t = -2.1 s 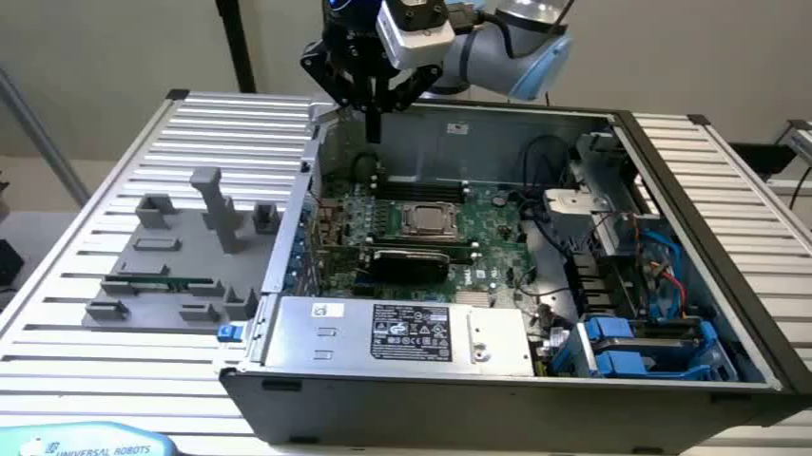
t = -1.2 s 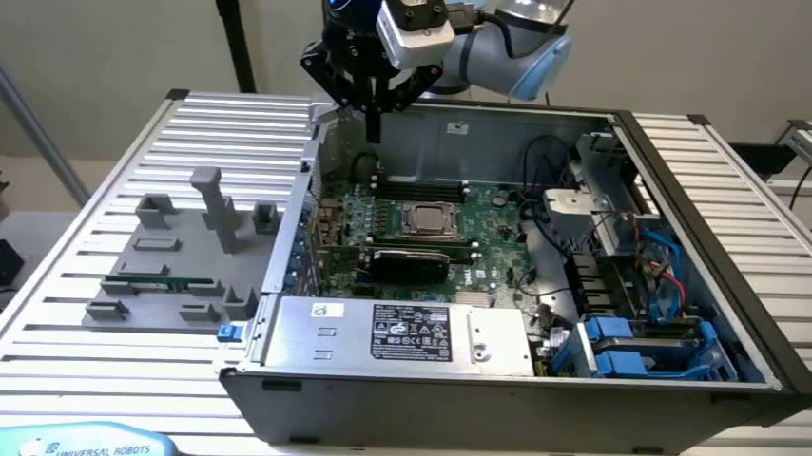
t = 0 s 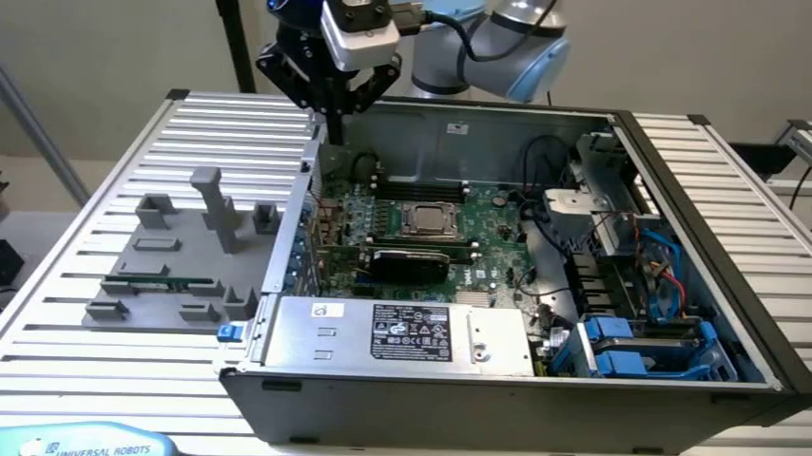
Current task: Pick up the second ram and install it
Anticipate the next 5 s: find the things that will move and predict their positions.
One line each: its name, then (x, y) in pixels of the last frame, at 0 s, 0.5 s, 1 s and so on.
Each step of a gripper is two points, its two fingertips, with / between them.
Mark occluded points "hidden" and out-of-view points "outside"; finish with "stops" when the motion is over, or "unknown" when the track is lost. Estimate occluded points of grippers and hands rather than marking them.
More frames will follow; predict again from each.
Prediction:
gripper: (339, 140)/(338, 140) (310, 143)/(309, 143) (285, 144)/(285, 144) (262, 146)/(261, 146) (238, 148)/(237, 148) (213, 150)/(213, 150) (190, 152)/(190, 152) (167, 154)/(167, 154) (145, 157)/(144, 157) (123, 160)/(122, 160) (105, 161)/(105, 161)

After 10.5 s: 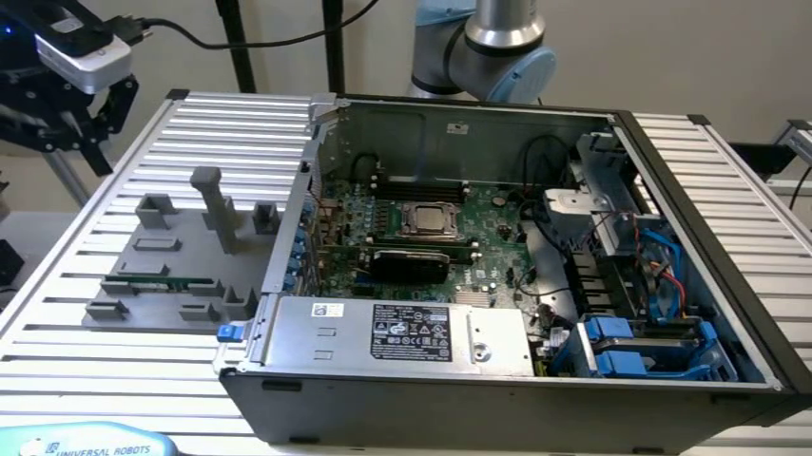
gripper: (106, 170)/(105, 170) (106, 172)/(105, 172) (106, 174)/(105, 175) (106, 177)/(106, 177) (107, 179)/(106, 180) (107, 182)/(107, 182) (108, 185)/(107, 185) (109, 188)/(108, 188) (109, 191)/(109, 191) stops

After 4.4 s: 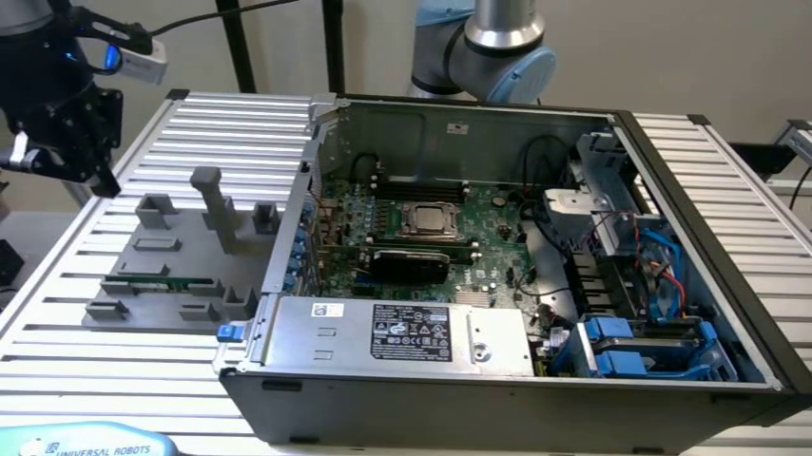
gripper: (110, 193)/(110, 193) (112, 196)/(112, 196) (116, 198)/(115, 199) (124, 202)/(124, 203) (132, 208)/(131, 208) (138, 213)/(137, 213) (141, 219)/(141, 220) (147, 219)/(140, 233) (151, 223)/(142, 241) (153, 229)/(145, 247) (156, 235)/(147, 253)

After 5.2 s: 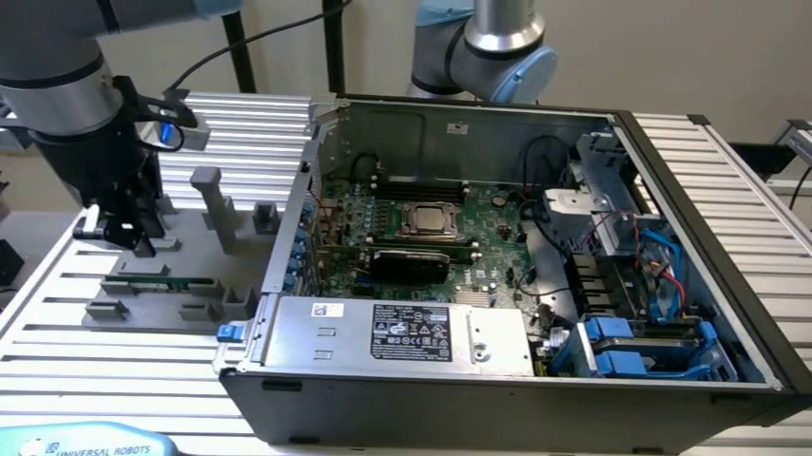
gripper: (157, 237)/(149, 255) (160, 242)/(152, 260) (163, 247)/(155, 265) (166, 251)/(158, 269) (168, 254)/(160, 272) (168, 255)/(160, 273) (167, 258)/(159, 276) (167, 260)/(159, 278) (168, 265)/(161, 283) stops

